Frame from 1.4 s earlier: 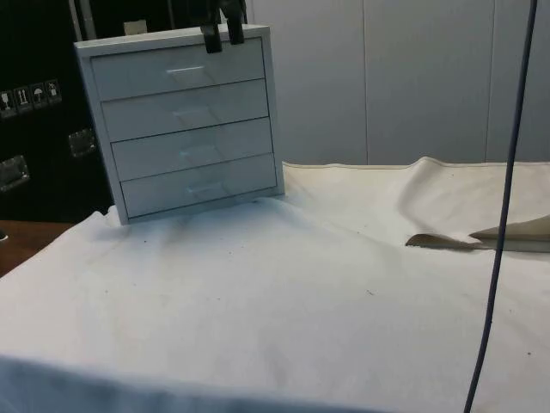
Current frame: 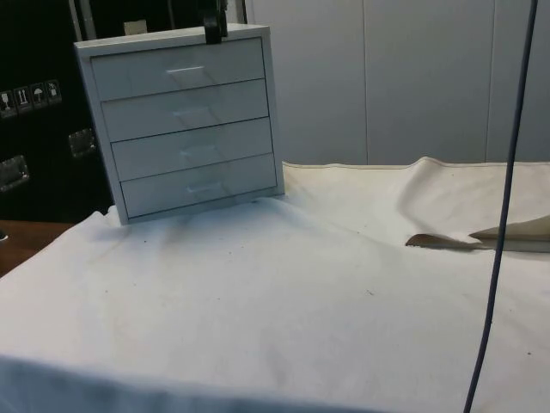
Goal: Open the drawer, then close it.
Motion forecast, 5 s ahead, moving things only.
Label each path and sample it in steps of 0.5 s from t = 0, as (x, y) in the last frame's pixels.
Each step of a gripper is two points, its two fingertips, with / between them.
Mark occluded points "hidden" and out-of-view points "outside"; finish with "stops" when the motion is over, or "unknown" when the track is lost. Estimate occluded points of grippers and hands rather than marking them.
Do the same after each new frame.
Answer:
black robot gripper: (213, 42)/(221, 35) (211, 46)/(213, 37) (210, 49)/(206, 40) (204, 59)/(197, 46) (199, 68)/(189, 52) (197, 74)/(184, 54) (196, 77)/(182, 55) (196, 81)/(180, 55) (198, 87)/(181, 59) (201, 98)/(183, 66) (199, 99)/(186, 76)

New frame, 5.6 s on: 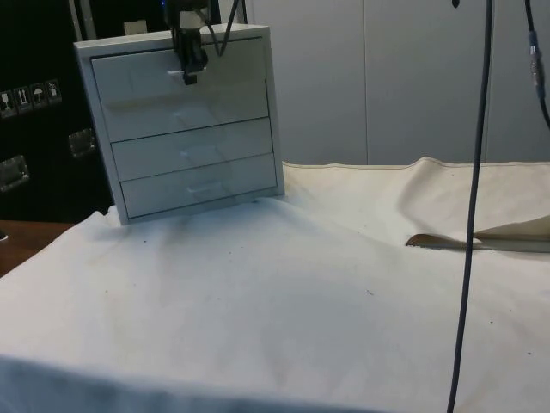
gray metal drawer: (180, 71) (180, 71) (180, 71) (180, 72) (180, 72) (181, 73) (183, 75) (187, 77) (190, 79) (192, 81) (195, 83)
black robot gripper: (191, 83)/(188, 76) (191, 83)/(188, 76) (192, 83)/(189, 76) (191, 84)/(188, 77) (190, 85)/(188, 78) (191, 86)/(190, 79) (194, 88)/(193, 81) (200, 92)/(197, 85) (204, 96)/(202, 89) (208, 99)/(206, 92) (212, 102)/(210, 95)

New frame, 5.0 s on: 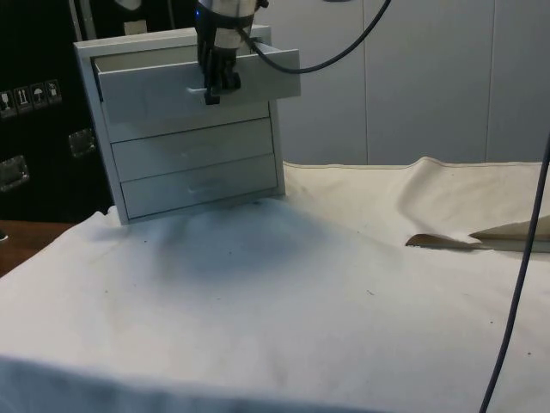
gray metal drawer: (195, 83) (195, 87) (193, 86) (194, 91) (195, 96) (195, 97) (195, 97) (195, 97) (194, 95) (192, 88) (190, 80)
black robot gripper: (212, 102)/(210, 95) (214, 105)/(210, 94) (221, 115)/(205, 78) (225, 137)/(208, 97) (229, 159)/(212, 115) (226, 152)/(215, 121) (221, 137)/(218, 124) (219, 124)/(218, 116) (218, 113)/(216, 106) (214, 99)/(213, 93) (209, 82)/(208, 76)

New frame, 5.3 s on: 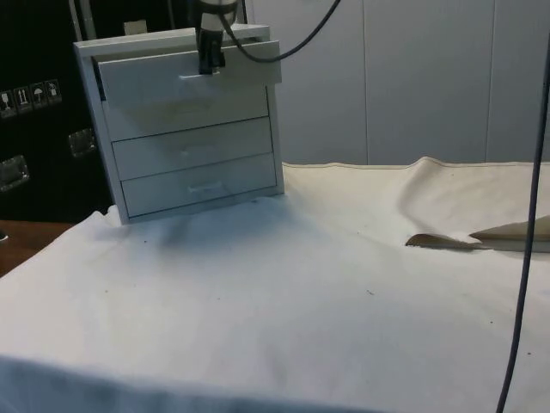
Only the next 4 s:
gray metal drawer: (188, 75) (185, 73) (181, 71) stops
black robot gripper: (205, 72)/(205, 66) (200, 70)/(199, 63) (195, 67)/(194, 61) (191, 64)/(191, 58) (195, 61)/(195, 55) (201, 62)/(200, 56) (205, 63)/(204, 57) (205, 65)/(203, 54) (205, 74)/(202, 41)

